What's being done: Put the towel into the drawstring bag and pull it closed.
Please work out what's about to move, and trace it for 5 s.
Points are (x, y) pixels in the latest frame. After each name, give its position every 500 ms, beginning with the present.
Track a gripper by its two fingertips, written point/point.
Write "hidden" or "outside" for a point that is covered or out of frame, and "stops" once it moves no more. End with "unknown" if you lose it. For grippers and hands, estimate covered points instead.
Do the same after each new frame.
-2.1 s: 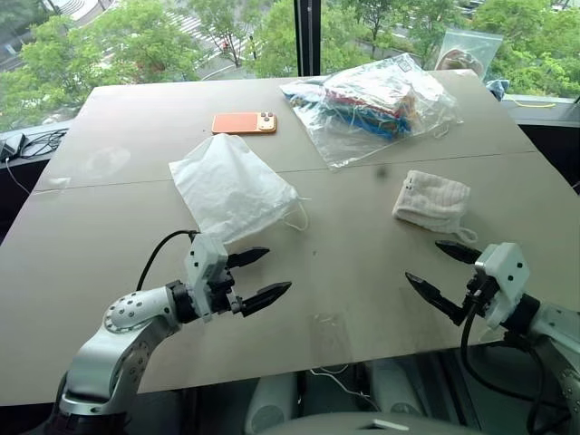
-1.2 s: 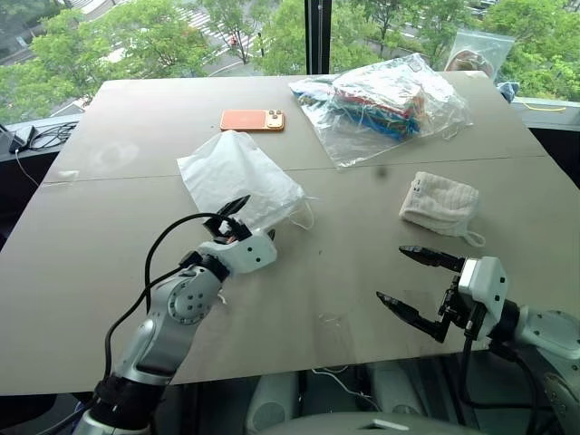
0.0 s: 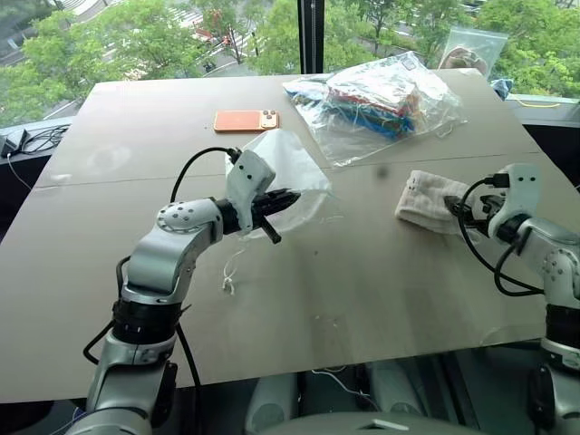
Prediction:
white drawstring bag: (277, 183) (272, 180) (280, 171) (290, 159) (285, 157) (275, 182) (261, 139) (276, 148) (282, 181) (281, 153) (281, 142)
folded beige towel: (432, 203) (421, 202) (391, 207) (351, 211) (341, 208) (324, 216) (315, 205) (324, 208) (320, 228) (317, 207) (313, 200)
left gripper: (295, 190)/(301, 194) (294, 184)/(300, 187) (304, 183)/(310, 186) (316, 183)/(322, 187) (315, 187)/(321, 190) (316, 188)/(322, 192) (310, 209)/(315, 214) (322, 186)/(326, 188) (323, 204)/(326, 206) (321, 225)/(325, 227) (341, 199)/(345, 202)
right gripper: (445, 197)/(447, 205) (426, 204)/(426, 210) (395, 206)/(394, 210) (356, 204)/(354, 207) (352, 197)/(349, 199) (331, 207)/(327, 209) (324, 198)/(321, 202) (332, 192)/(328, 195) (330, 221)/(326, 224) (339, 209)/(335, 213) (329, 203)/(325, 208)

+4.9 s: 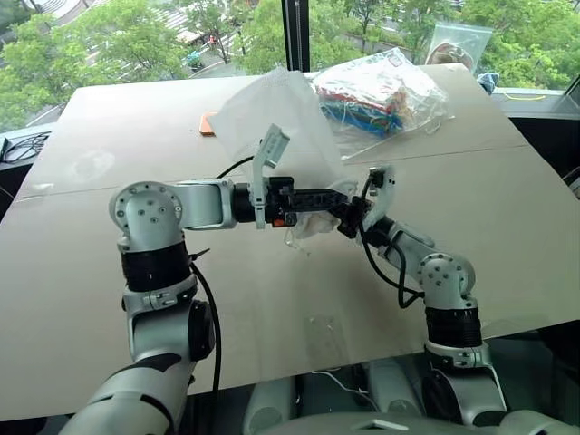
white drawstring bag: (283, 140) (275, 148) (292, 191) (272, 169) (300, 179) (284, 185) (283, 189) (283, 189) (284, 189) (286, 188) (289, 188)
folded beige towel: (314, 199) (309, 200) (313, 217) (299, 205) (302, 199) (295, 199) (292, 202) (292, 203) (291, 201) (289, 197) (287, 193)
left gripper: (344, 196)/(348, 198) (330, 213)/(333, 216) (323, 203)/(326, 206) (324, 203)/(328, 206) (316, 208)/(320, 211) (317, 204)/(321, 207) (314, 197)/(319, 200) (312, 192)/(317, 195) (309, 197)/(316, 201) (301, 220)/(312, 228) (293, 244)/(309, 255)
right gripper: (328, 202)/(324, 207) (331, 208)/(327, 213) (355, 202)/(329, 223) (315, 211)/(311, 217) (322, 211)/(316, 217) (327, 202)/(316, 208) (338, 189)/(320, 195) (350, 195)/(341, 200) (369, 198)/(365, 202) (373, 192)/(370, 196) (378, 186)/(374, 190)

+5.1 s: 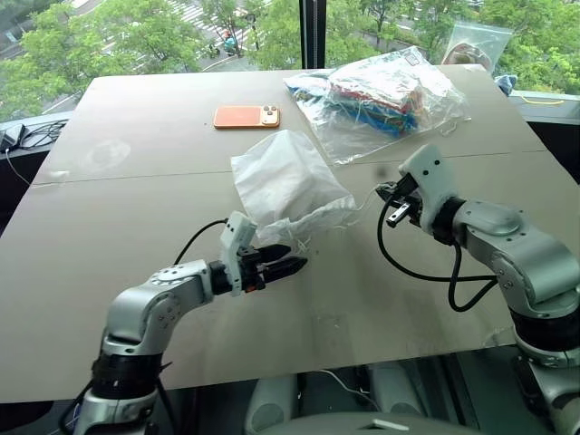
white drawstring bag: (289, 188) (305, 160) (326, 125) (373, 112) (439, 148) (440, 154) (426, 140) (424, 136) (416, 134) (405, 134) (397, 134)
folded beige towel: (286, 192) (302, 178) (321, 160) (355, 158) (404, 169) hidden hidden hidden hidden hidden hidden
left gripper: (292, 248)/(308, 260) (265, 170)/(277, 178) (224, 76)/(230, 79) (195, 79)/(200, 82) (211, 111)/(217, 113) (301, 173)/(306, 177) (385, 211)/(397, 221) (418, 204)/(438, 216) (416, 187)/(440, 197) (409, 172)/(431, 179) (415, 164)/(422, 166)
right gripper: (379, 185)/(375, 188) (419, 116)/(415, 121) (469, 31)/(466, 36) (505, 5)/(502, 10) (475, 79)/(471, 84) (468, 53)/(464, 58) (453, 38)/(449, 44) (439, 32)/(435, 38) (428, 27)/(424, 32) (418, 26)/(415, 31) (420, 24)/(415, 29)

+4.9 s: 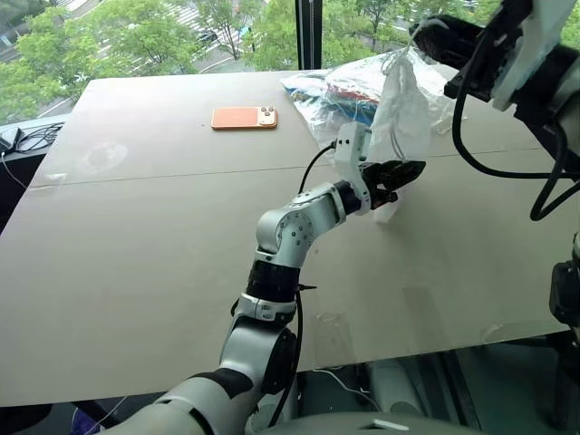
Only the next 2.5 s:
white drawstring bag: (399, 134) (390, 136) (403, 138) (392, 29) (377, 110) (359, 183)
folded beige towel: hidden hidden (410, 188) (397, 65) (379, 133) (361, 190)
left gripper: (419, 162)/(426, 164) (399, 171)/(405, 174) (286, 98)/(293, 101) (193, 10)/(198, 10) (229, 119)/(235, 120) (266, 208)/(273, 210)
right gripper: (413, 24)/(409, 29) (445, 25)/(441, 31) outside outside outside (411, 244)/(407, 248)

